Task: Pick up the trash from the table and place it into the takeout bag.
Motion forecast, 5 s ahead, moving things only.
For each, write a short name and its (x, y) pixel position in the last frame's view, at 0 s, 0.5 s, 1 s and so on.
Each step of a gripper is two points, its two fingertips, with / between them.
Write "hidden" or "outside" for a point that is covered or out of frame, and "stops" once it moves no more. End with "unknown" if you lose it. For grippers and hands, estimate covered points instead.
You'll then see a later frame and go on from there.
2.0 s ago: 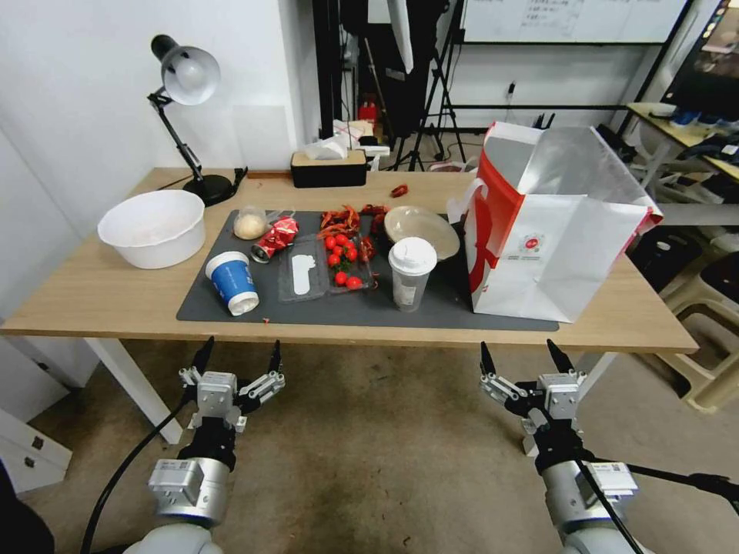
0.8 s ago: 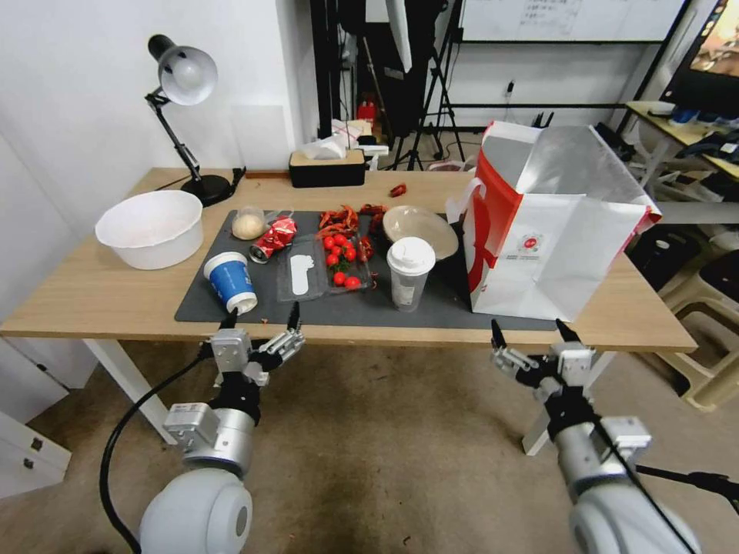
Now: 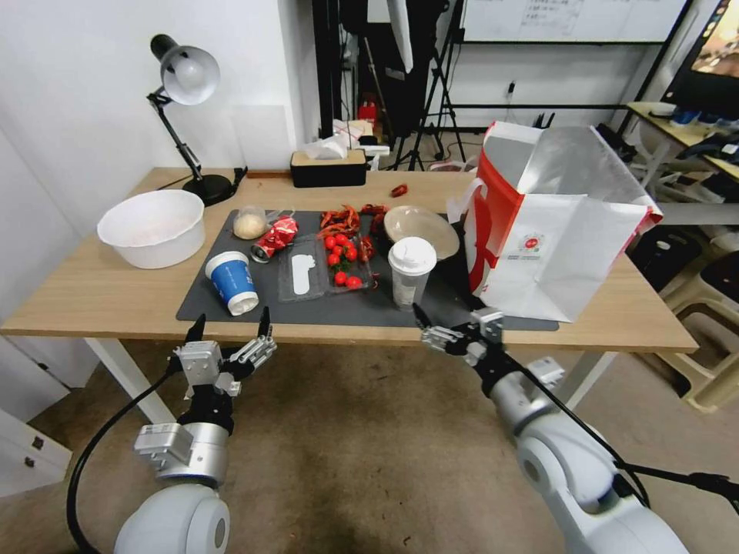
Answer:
clear plastic cup with white lid: (411, 272) (411, 272) (427, 245) (443, 219) (458, 192) (503, 177) (548, 162) (583, 150) hidden hidden hidden
robot's left gripper: (208, 316)/(268, 309) (207, 317)/(266, 310) (205, 318)/(265, 312) (206, 319)/(265, 312) (206, 317)/(265, 311) (209, 316)/(269, 311) (209, 314)/(268, 309) (219, 311)/(277, 307) (225, 310)/(283, 307) stops
robot's right gripper: (468, 292)/(419, 304) (437, 272)/(393, 287) (424, 274)/(388, 286) (407, 275)/(391, 280) (431, 213)/(429, 214) (556, 113)/(555, 113) (569, 152)/(569, 152) (564, 173)/(563, 172) (565, 171)/(560, 170) (582, 170)/(548, 157) (601, 141)/(549, 121)

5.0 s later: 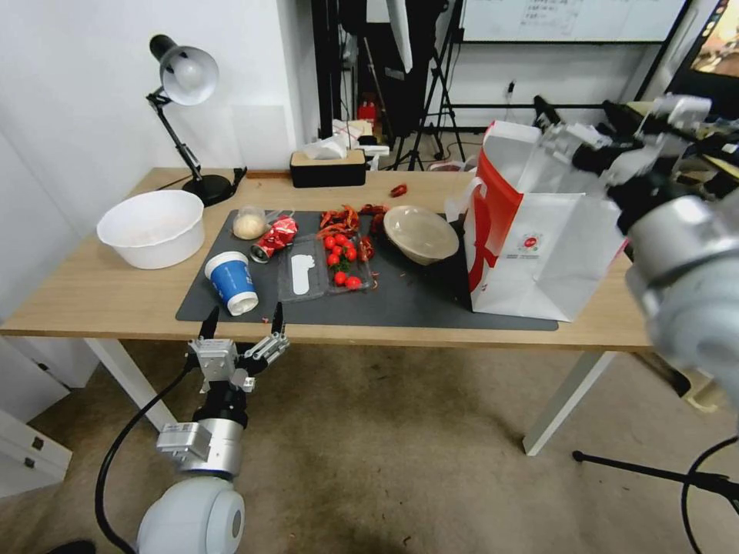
beige paper bowl: (421, 234) (421, 234) (421, 234) (421, 234) (421, 234) (421, 234) (421, 234) (421, 234) (421, 232) (421, 227) (425, 213)
robot's left gripper: (225, 309)/(283, 305) (221, 309)/(280, 305) (225, 312)/(284, 309) (223, 314)/(281, 311) (229, 316)/(286, 315) (227, 318)/(284, 318) stops
robot's right gripper: (601, 141)/(549, 121) (600, 114)/(531, 112) (566, 248)/(494, 258) (518, 325)/(459, 331) (517, 324)/(458, 330) (507, 310)/(451, 312) (486, 292)/(437, 285) (437, 270)/(401, 250) (435, 259)/(412, 243) (431, 253)/(426, 250) (429, 252)/(429, 252)

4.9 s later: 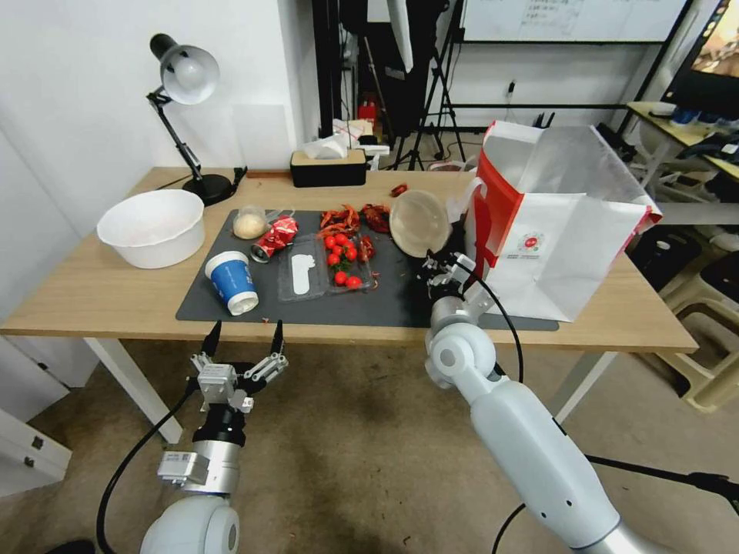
beige paper bowl: (420, 224) (443, 170) (465, 116) (487, 62) (561, 107) (561, 161) hidden hidden hidden hidden hidden
robot's left gripper: (223, 323)/(280, 323) (225, 322)/(282, 323) (226, 322)/(284, 323) (231, 322)/(289, 323) (233, 322)/(291, 324) (233, 322)/(290, 323) (233, 321)/(290, 323) (232, 321)/(290, 323) (234, 323)/(291, 325) (233, 323)/(290, 325) (216, 294)/(271, 292)
robot's right gripper: (429, 252)/(429, 252) (429, 247)/(429, 247) (410, 219)/(409, 219) (508, 116)/(508, 116) (580, 145)/(580, 145) (596, 151)/(569, 145) (550, 140)/(495, 138) (533, 228)/(468, 241) (535, 318)/(474, 324) (528, 342)/(470, 348) (529, 333)/(471, 338)

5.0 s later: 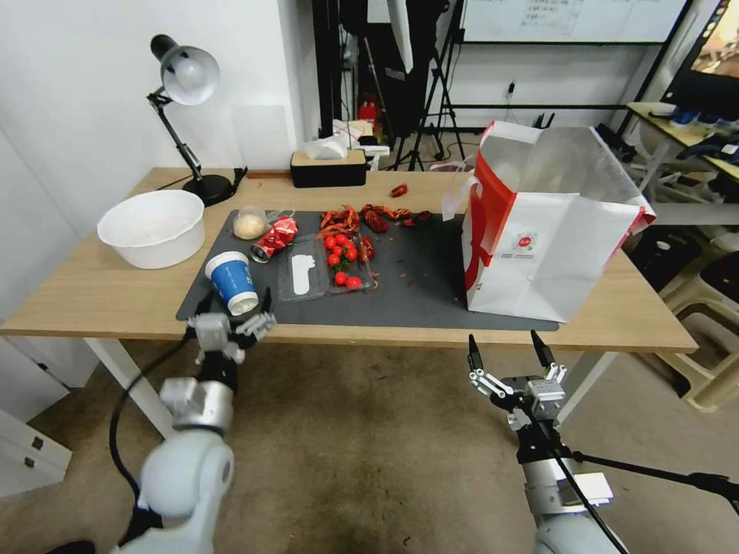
blue paper coffee cup: (232, 282) (232, 282) (233, 281) (247, 262) (282, 220) (316, 177) (432, 134) (556, 99) (579, 125) hidden hidden
robot's left gripper: (216, 294)/(271, 292) (203, 298)/(251, 284) (212, 294)/(255, 281) (226, 291)/(247, 285) (240, 250)/(241, 250) (284, 194)/(285, 194) (396, 138)/(397, 139) (550, 104)/(551, 105) (555, 140)/(561, 146) (540, 125)/(567, 150) (445, 89)/(492, 106)
robot's right gripper: (529, 333)/(471, 338) (523, 324)/(464, 330) (519, 322)/(460, 327) (521, 323)/(462, 328) (522, 324)/(462, 329) (524, 325)/(464, 329) (527, 322)/(467, 326) (531, 323)/(471, 326) stops

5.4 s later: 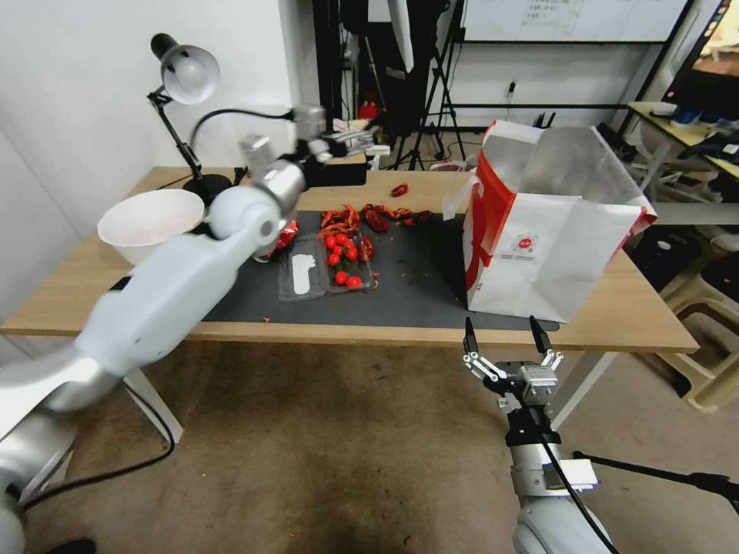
robot's left gripper: (341, 107)/(385, 115) (277, 157)/(322, 161) (240, 197)/(293, 200) (222, 255)/(278, 255) (211, 300)/(267, 299) (216, 316)/(271, 317) (224, 278)/(277, 283) (231, 254)/(275, 261) (239, 250)/(278, 255) (245, 248)/(282, 253) (257, 246)/(278, 249)
robot's right gripper: (529, 318)/(468, 320) (525, 318)/(465, 321) (520, 322)/(461, 326) stops

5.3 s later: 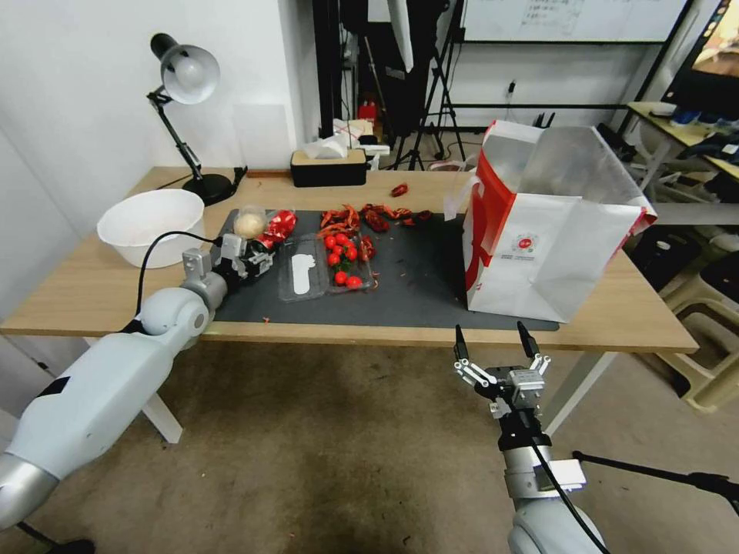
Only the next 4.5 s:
crushed red soda can: (275, 232) (378, 193) (480, 154) (562, 122) hidden hidden hidden hidden hidden hidden
robot's left gripper: (257, 246)/(276, 249) (259, 234)/(279, 239) (377, 133)/(395, 147) (487, 109)/(507, 127) (523, 138)/(548, 166) (506, 127)/(542, 160) (360, 120)/(403, 129) (287, 172)/(329, 177) (255, 196)/(301, 201) (242, 210)/(290, 216)

